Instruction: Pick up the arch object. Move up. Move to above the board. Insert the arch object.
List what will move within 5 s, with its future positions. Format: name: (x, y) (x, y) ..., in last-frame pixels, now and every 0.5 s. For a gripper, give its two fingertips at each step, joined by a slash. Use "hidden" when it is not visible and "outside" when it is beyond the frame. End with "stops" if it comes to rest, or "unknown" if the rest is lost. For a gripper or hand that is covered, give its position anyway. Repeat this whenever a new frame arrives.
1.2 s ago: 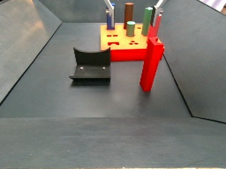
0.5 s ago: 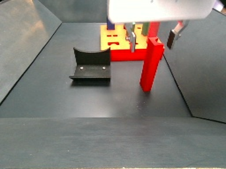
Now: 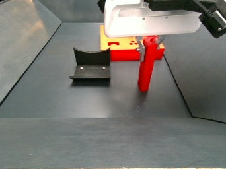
red arch peg: (147, 64) (149, 64) (151, 66) (154, 53) (158, 36) (163, 12) (160, 3) (152, 1) (145, 0) hidden hidden
gripper: (136, 60)/(155, 59) (140, 61)/(154, 59) (143, 62)/(157, 61) (145, 49)/(160, 48) (148, 32)/(164, 32) (155, 1)/(172, 0) outside outside outside outside outside

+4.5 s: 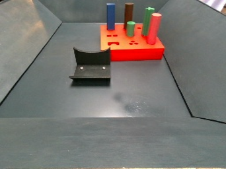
red arch peg: hidden hidden hidden (117, 0) (113, 3) (112, 11) (114, 16) (116, 20) (116, 22) (114, 25) (113, 28)
gripper: outside outside outside outside outside (109, 0)/(115, 2) (111, 5)/(113, 9) (115, 11)/(116, 14) (115, 13)/(116, 17) (112, 13)/(113, 17) (113, 25)/(113, 29)

